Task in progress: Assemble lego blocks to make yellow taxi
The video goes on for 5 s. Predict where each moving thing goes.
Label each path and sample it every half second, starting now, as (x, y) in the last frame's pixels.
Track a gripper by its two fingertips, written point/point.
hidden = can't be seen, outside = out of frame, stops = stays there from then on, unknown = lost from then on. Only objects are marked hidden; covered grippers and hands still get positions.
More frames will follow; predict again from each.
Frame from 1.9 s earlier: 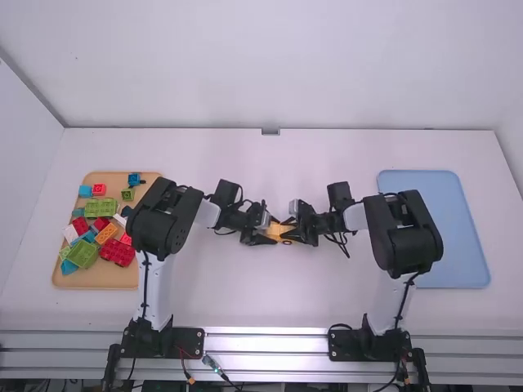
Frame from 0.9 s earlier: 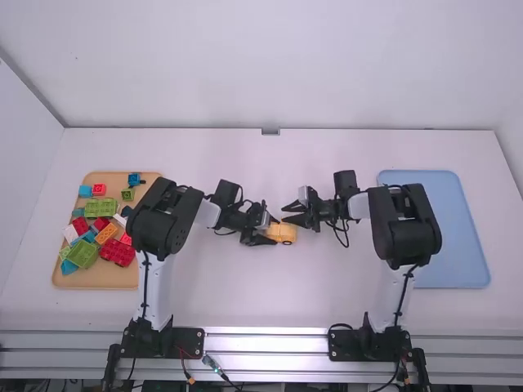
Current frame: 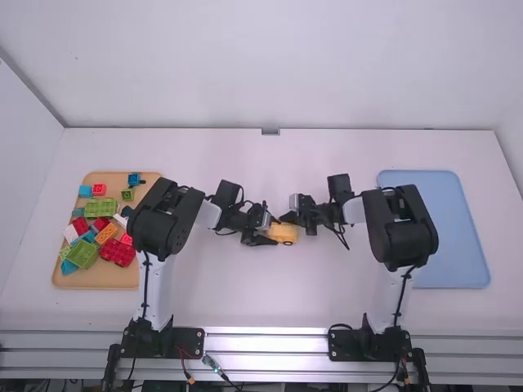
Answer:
robot's left gripper: (280, 224)/(277, 242) (280, 223)/(277, 241) (279, 222)/(277, 239) (278, 219)/(277, 237) (278, 215)/(277, 238) (246, 203)/(251, 230) (136, 182)/(167, 176) (80, 237)/(104, 208) (80, 240)/(112, 222) (92, 230)/(110, 231) (93, 231)/(109, 233)
robot's right gripper: (280, 219)/(280, 219) (286, 222)/(286, 222) (281, 227)/(281, 227) (281, 225)/(281, 225) (294, 213)/(297, 183) (294, 211)/(298, 182) (290, 198)/(298, 170) (289, 196)/(298, 169) (289, 195)/(298, 168) (289, 194)/(298, 167) (289, 189)/(301, 165)

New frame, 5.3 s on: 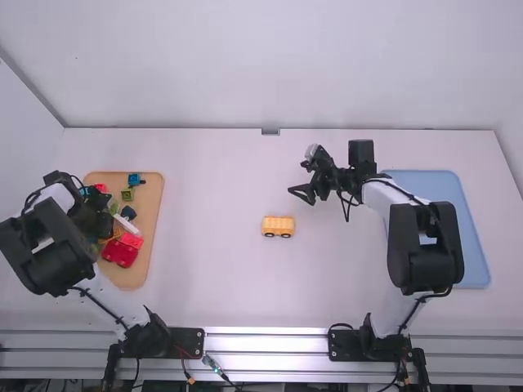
yellow-orange lego brick: (108, 234) (110, 237) (110, 239) (110, 239) hidden hidden hidden (137, 195) (195, 183) (255, 169) (262, 164)
red lego car base: (120, 253) (123, 256) (128, 257) (129, 258) (129, 260) (129, 261) (129, 261) (129, 261) hidden hidden hidden
black lego piece: (128, 213) (128, 213) (128, 213) (128, 213) (128, 213) (128, 213) (128, 213) (137, 205) hidden hidden hidden
robot's left gripper: (96, 232)/(111, 235) (96, 234)/(115, 236) (103, 238)/(120, 240) (105, 239)/(120, 241) (103, 241)/(118, 245) (105, 244)/(118, 246) (111, 242)/(117, 243) (124, 212)/(131, 213) (188, 176)/(192, 180) (261, 170)/(261, 178) (267, 164)/(266, 173)
robot's right gripper: (289, 189)/(301, 164) (289, 189)/(301, 165) (289, 189)/(301, 165) (289, 189)/(301, 165) (289, 189)/(301, 165) (289, 189)/(301, 165) (289, 189)/(301, 165) (288, 187)/(299, 162) (280, 188)/(286, 158) (266, 178)/(269, 149) (267, 174)/(268, 152)

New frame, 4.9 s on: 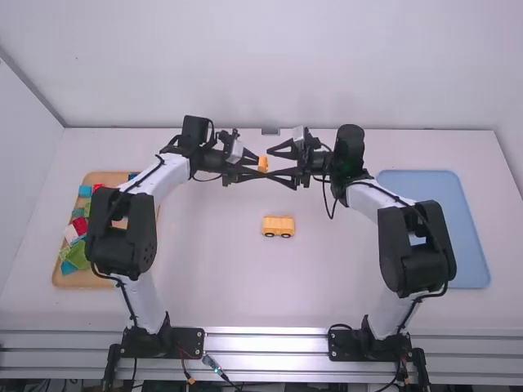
robot's left gripper: (266, 164)/(265, 173) (267, 164)/(266, 172) (267, 164)/(266, 172) (269, 152)/(264, 184) (250, 164)/(259, 188) (236, 164)/(250, 188) (235, 165)/(250, 187) (235, 167)/(249, 189) (235, 167)/(249, 189) (234, 169)/(249, 190) (254, 181)/(255, 210)
robot's right gripper: (267, 174)/(268, 152) (261, 175)/(262, 154) (260, 170)/(261, 155) (260, 167)/(260, 157) (289, 172)/(294, 167) (309, 222)/(313, 214) (312, 227)/(314, 218) (306, 228)/(308, 219) (308, 228)/(309, 219) (306, 235)/(312, 211) (301, 234)/(307, 205)

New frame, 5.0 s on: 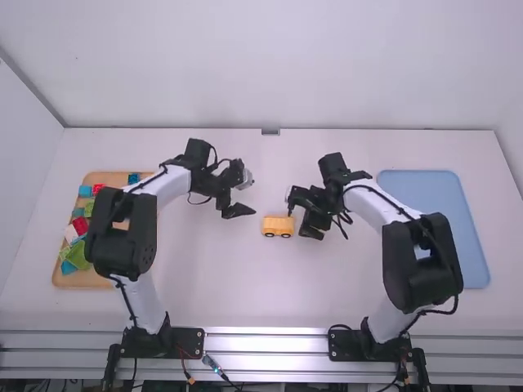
yellow-orange lego brick: hidden (312, 227) (312, 228) (312, 228) (311, 228) (304, 224) (290, 220) (282, 220) stops
robot's left gripper: (254, 181)/(255, 210) (269, 195)/(267, 228) (276, 207)/(274, 238) (275, 209)/(273, 240) (277, 208)/(276, 238) (279, 212)/(278, 237) (279, 218)/(278, 234) stops
robot's right gripper: (301, 234)/(307, 205) (309, 236)/(317, 207) (312, 241)/(321, 213) (313, 235)/(317, 216) (308, 233)/(310, 224) (306, 233)/(307, 225) (292, 221)/(292, 212) (281, 225)/(280, 216) (277, 225)/(276, 216) (275, 227)/(275, 218) (279, 228)/(279, 219)

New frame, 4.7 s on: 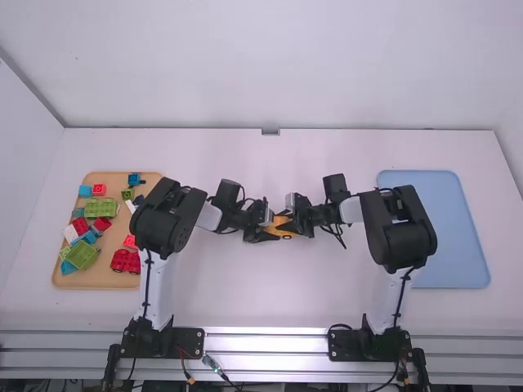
yellow lego car base: (279, 228) (280, 229) (281, 228) (281, 227) (281, 226) (281, 225) (281, 225) (281, 225) (280, 225) (286, 220) (350, 211)
yellow-orange lego brick: (281, 221) (283, 222) (284, 222) (284, 221) (284, 219) (284, 217) (284, 217) (284, 216) (280, 217) (286, 214) (350, 204)
robot's left gripper: (280, 220)/(279, 237) (281, 220)/(280, 237) (281, 219)/(281, 236) (280, 218)/(280, 235) (280, 217)/(280, 233) (280, 216)/(281, 232) (280, 216)/(281, 232) (277, 210)/(279, 238) (253, 191)/(261, 220) (218, 164)/(244, 183) (200, 158)/(232, 171)
robot's right gripper: (277, 227)/(277, 218) (279, 228)/(279, 219) (280, 228)/(280, 219) (279, 227)/(279, 218) (280, 223)/(280, 215) (284, 222)/(284, 209) (288, 222)/(288, 201) (292, 224)/(294, 194) (276, 233)/(278, 205) (274, 228)/(276, 213) (338, 198)/(349, 184)

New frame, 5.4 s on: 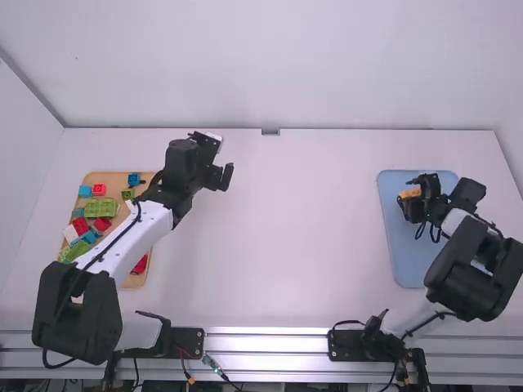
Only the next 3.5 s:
yellow lego car base: (413, 202) (409, 222) (409, 222) hidden hidden (409, 222) stops
yellow-orange lego brick: (413, 194) (414, 218) (414, 218) hidden hidden (414, 218) stops
robot's left gripper: (199, 151)/(231, 164) (198, 152)/(231, 163) (192, 143)/(227, 155) (165, 133)/(200, 139) (146, 157)/(171, 159) (157, 196)/(166, 196) (167, 219)/(167, 219) (169, 225)/(169, 225)
robot's right gripper: (401, 199)/(418, 195) (396, 208)/(426, 207) (387, 168)/(426, 161) (366, 161)/(403, 153) (374, 184)/(398, 183) (375, 214)/(384, 214) (374, 226)/(374, 226) (376, 225)/(376, 225)

